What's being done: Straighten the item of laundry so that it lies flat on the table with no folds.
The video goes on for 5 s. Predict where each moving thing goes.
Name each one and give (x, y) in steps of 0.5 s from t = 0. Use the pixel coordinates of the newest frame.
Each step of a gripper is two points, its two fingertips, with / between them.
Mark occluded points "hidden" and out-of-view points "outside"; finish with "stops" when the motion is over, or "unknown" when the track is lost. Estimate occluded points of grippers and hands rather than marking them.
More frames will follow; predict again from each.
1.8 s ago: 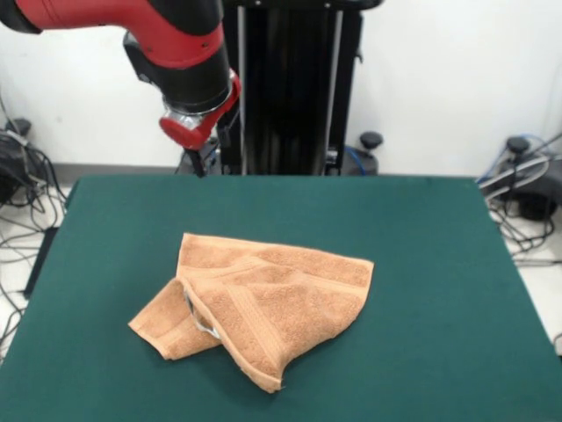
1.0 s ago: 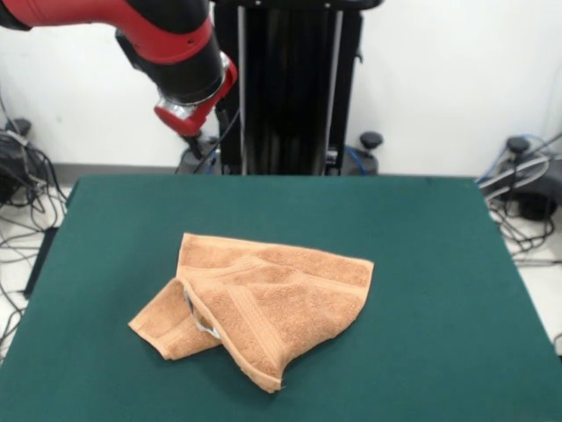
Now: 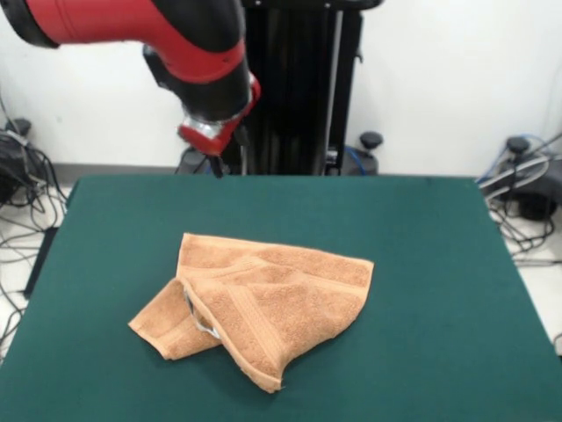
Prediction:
gripper: (242, 142)/(227, 165) (266, 182)/(251, 207) (261, 188)/(245, 214) (254, 186)/(237, 213) (253, 232)/(233, 260) (256, 268)/(236, 297) (261, 291)/(241, 319) (253, 315)/(231, 343) (237, 330)/(213, 358) (242, 341)/(218, 370) (252, 341)/(230, 369)

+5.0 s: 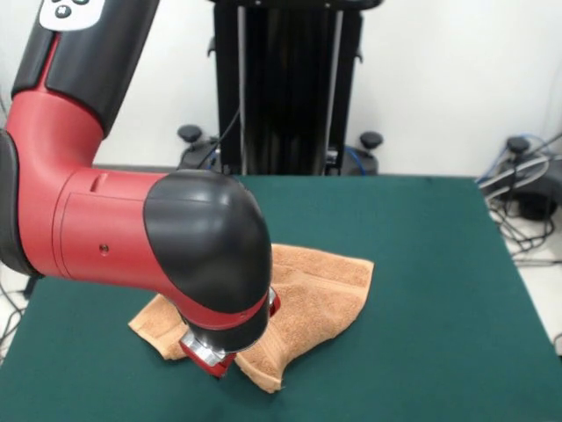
gripper: (252, 341)/(230, 369) (247, 338)/(225, 366) (233, 334)/(210, 361) (240, 340)/(219, 366) (243, 350)/(221, 376) (239, 358)/(217, 385) (225, 352)/(202, 378) (226, 350)/(203, 375) (230, 350)/(208, 375) (239, 344)/(218, 369) (238, 329)/(218, 353)

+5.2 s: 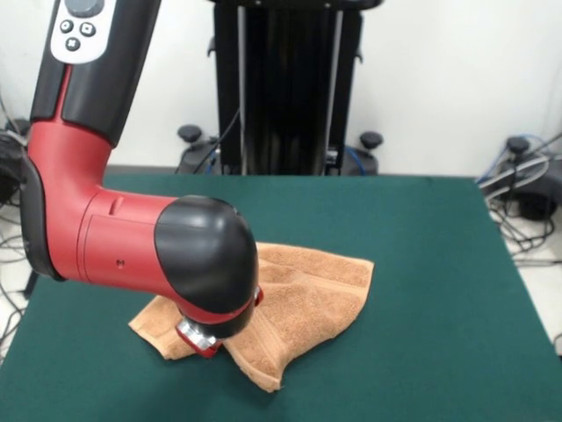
orange towel: (258, 302) (259, 302) (259, 302) (259, 302) (258, 301) (254, 296) (238, 290) (237, 296) (241, 303) (243, 306) (245, 308)
gripper: (238, 324)/(218, 348) (245, 330)/(225, 354) (250, 328)/(231, 352) (238, 338)/(237, 339) (231, 334)/(231, 334) (230, 305)/(230, 305) (225, 276)/(225, 276) (211, 296)/(211, 296) (211, 321)/(211, 321) (213, 322)/(213, 322) (219, 331)/(219, 331)

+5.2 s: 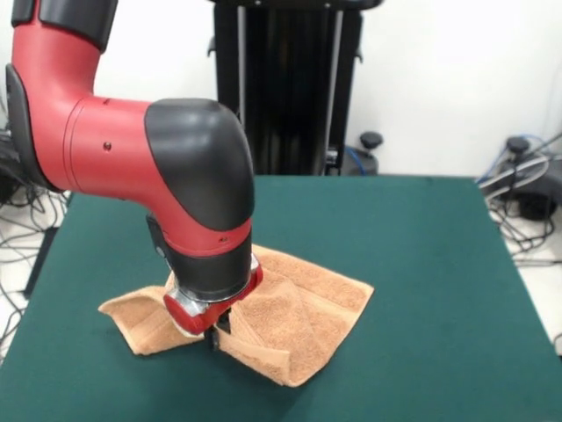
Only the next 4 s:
orange towel: (246, 309) (247, 311) (247, 312) (247, 315) (247, 318) (249, 322) (251, 324) stops
gripper: (223, 337)/(223, 337) (224, 359)/(224, 359) (228, 361)/(228, 361) (244, 371)/(244, 371) (264, 379)/(264, 379) (287, 381)/(287, 381) (295, 380)/(295, 380) (299, 377)/(299, 377) (306, 370)/(292, 382)

